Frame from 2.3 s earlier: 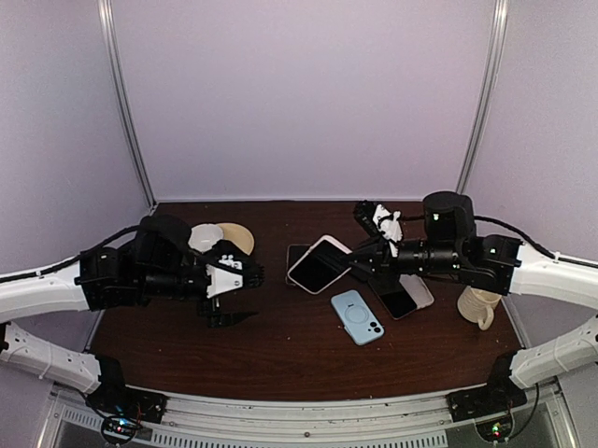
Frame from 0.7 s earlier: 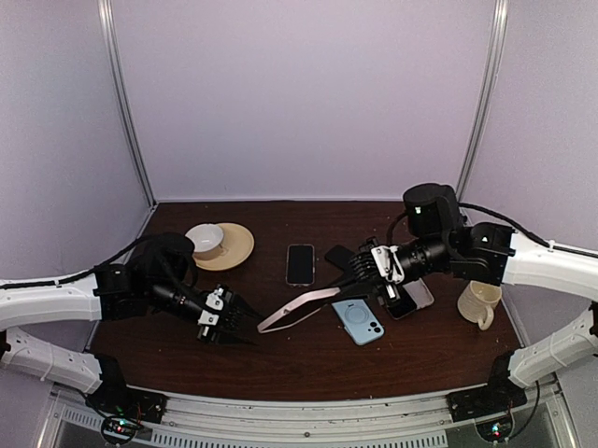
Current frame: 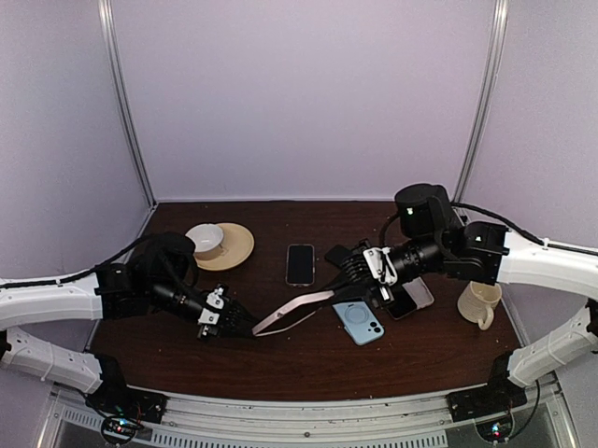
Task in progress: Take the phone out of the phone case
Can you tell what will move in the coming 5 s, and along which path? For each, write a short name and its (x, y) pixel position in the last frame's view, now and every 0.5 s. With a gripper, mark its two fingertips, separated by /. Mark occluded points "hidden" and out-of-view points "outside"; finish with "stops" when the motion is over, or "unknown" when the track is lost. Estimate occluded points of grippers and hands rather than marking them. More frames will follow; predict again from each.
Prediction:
pink phone case: (294, 313) (288, 321) (283, 328) (280, 333) (289, 322) (299, 286) (292, 254) (280, 242) (267, 235) (266, 242) (261, 246)
silver phone with black screen: (294, 315) (288, 323) (284, 329) (282, 335) (290, 324) (300, 288) (292, 256) (280, 244) (267, 237) (266, 244) (261, 248)
robot's left gripper: (264, 327)/(260, 338) (258, 339)/(253, 348) (254, 346)/(249, 355) (250, 354)/(246, 361) (255, 332)/(241, 359) (248, 296)/(242, 327) (245, 272)/(245, 307) (239, 240)/(244, 274) (238, 250)/(239, 273) (239, 257)/(238, 278) (240, 272)/(239, 285)
robot's right gripper: (318, 301)/(317, 300) (313, 308)/(312, 306) (308, 314)/(307, 312) (304, 320)/(303, 318) (308, 314)/(308, 312) (324, 281)/(324, 280) (322, 254)/(322, 252) (320, 225)/(320, 223) (310, 232)/(310, 230) (308, 238)/(308, 236) (304, 242)/(304, 241)

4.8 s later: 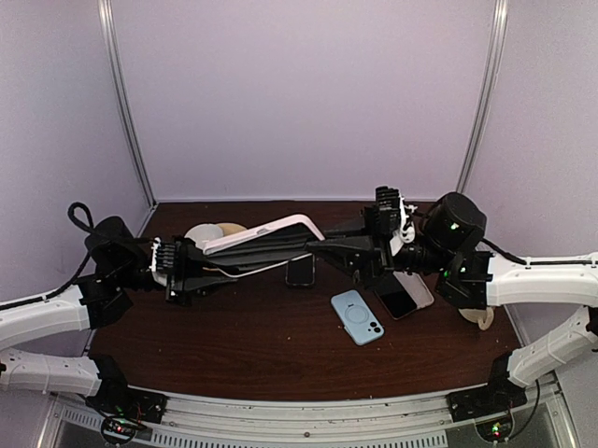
pink phone case: (264, 245) (257, 247) (255, 248) (257, 249) (270, 247) (301, 223) (309, 258) (300, 271) (297, 274) (292, 277) (281, 274)
silver phone with black screen: (264, 246) (257, 249) (255, 249) (257, 250) (270, 249) (301, 226) (308, 262) (299, 277) (296, 279) (292, 284) (280, 280)
robot's left gripper: (239, 264)/(238, 278) (237, 276)/(236, 289) (237, 282)/(236, 293) (237, 285)/(236, 297) (237, 285)/(236, 299) (240, 277)/(239, 305) (243, 284)/(240, 310) (245, 293)/(241, 316) (245, 295)/(241, 317) (246, 293)/(242, 317) (248, 288)/(245, 309)
robot's right gripper: (307, 240)/(307, 238) (299, 238)/(299, 237) (296, 236)/(296, 235) (296, 237)/(296, 236) (298, 242)/(298, 241) (335, 217)/(335, 216) (341, 250)/(341, 248) (332, 267)/(332, 266) (327, 267)/(327, 265) (323, 274)/(322, 273) (309, 276)/(308, 275)

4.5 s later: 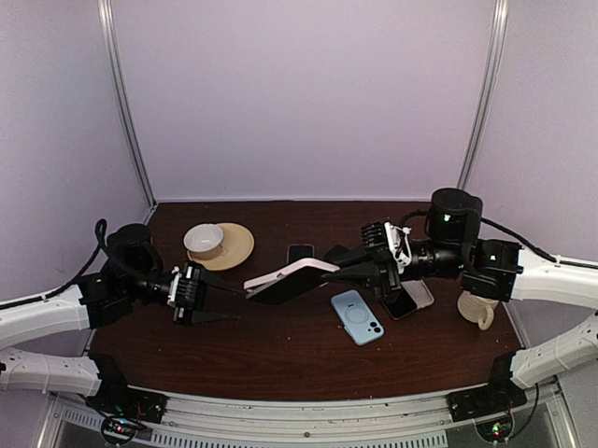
pink phone case: (292, 277) (281, 274) (274, 273) (274, 276) (274, 292) (275, 331) (276, 349) (276, 353) (276, 355) (279, 352) (283, 347)
silver phone with black screen: (292, 284) (280, 280) (273, 278) (273, 281) (273, 295) (274, 335) (274, 352) (274, 356) (274, 357) (275, 355) (275, 352)
robot's left gripper: (246, 293)/(242, 317) (248, 288)/(245, 309) (248, 284)/(248, 287) (248, 281)/(248, 285) (247, 290)/(247, 294) (252, 320)/(251, 324) (253, 330)/(252, 333) stops
robot's right gripper: (323, 274)/(322, 273) (309, 276)/(308, 275) (300, 273)/(300, 271) (300, 297)/(299, 255) (308, 299)/(317, 257) (298, 271)/(326, 251) (274, 321)/(304, 308) (250, 339)/(281, 329) (243, 342)/(273, 334) (246, 341)/(270, 334) (253, 333)/(277, 325)

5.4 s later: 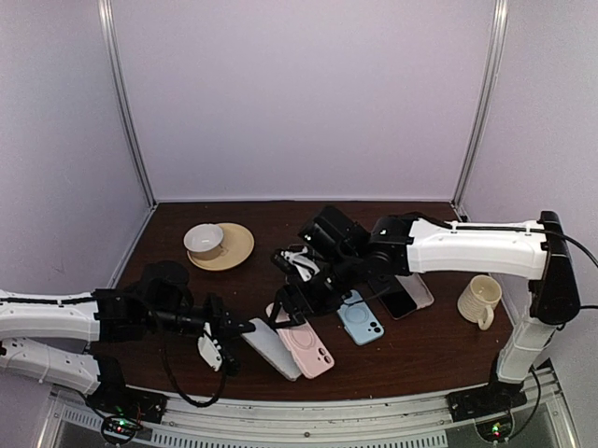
pink phone case: (300, 341) (373, 329) (409, 328) stops
silver phone with black screen: (271, 349) (273, 346) (273, 345) (274, 346) (285, 333) (301, 308) (306, 321) (310, 337) stops
robot's left gripper: (253, 328)/(252, 331) (251, 325)/(250, 327) (251, 325)/(250, 327) (251, 327)/(249, 330) (256, 324)/(255, 327) (279, 299)/(279, 303) (282, 337)/(283, 338) (289, 339)/(293, 340) (280, 335)/(290, 337) (250, 274)/(285, 287) (274, 258)/(310, 263)
robot's right gripper: (272, 323)/(297, 316) (349, 302)/(376, 296) (398, 318)/(428, 306) (400, 319)/(435, 303) (390, 284)/(423, 268) (379, 274)/(411, 257) (382, 266)/(415, 250) (386, 262)/(420, 248) (389, 265)/(423, 250) (391, 266)/(427, 252) (391, 270)/(426, 256)

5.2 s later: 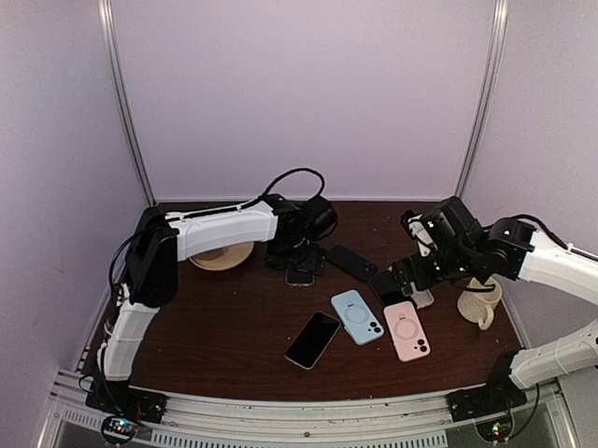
robot's left gripper: (279, 264)/(315, 269) (285, 275)/(319, 279) (283, 274)/(315, 275) (284, 273)/(312, 274) (272, 279)/(297, 290) (281, 254)/(303, 273) (281, 247)/(297, 273) (283, 253)/(297, 281) (283, 253)/(297, 280) (284, 254)/(297, 282) (279, 249)/(293, 286)
robot's right gripper: (391, 277)/(426, 262) (390, 280)/(425, 265) (387, 283)/(421, 268) (386, 285)/(420, 269) (375, 283)/(408, 271) (352, 270)/(380, 267) (330, 238)/(352, 254) (322, 238)/(331, 248) (323, 240)/(328, 246) (324, 246)/(325, 247) (324, 253)/(326, 254)

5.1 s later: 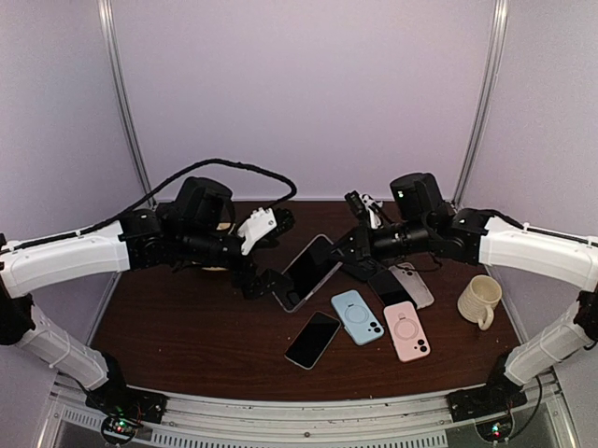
phone in clear case: (308, 273) (319, 271) (332, 267) (332, 279) (328, 291) (314, 305) (307, 306) (305, 310) (302, 316) stops
robot's left gripper: (277, 245)/(291, 284) (276, 247)/(285, 289) (275, 251)/(282, 292) (271, 264)/(270, 309) (273, 300)/(263, 333) (277, 314)/(267, 337) (276, 321)/(270, 334) (274, 327)/(269, 337) (269, 335)/(264, 344) (264, 345)/(260, 350) (268, 327)/(257, 347)
robot's right gripper: (326, 256)/(328, 257) (337, 255)/(338, 255) (355, 247)/(356, 246) (357, 251)/(358, 249) (354, 279)/(353, 276) (335, 292)/(334, 289) (329, 295)/(328, 292) (328, 298)/(327, 295) (322, 301)/(321, 299) (318, 309)/(316, 306) (321, 300)/(320, 297)

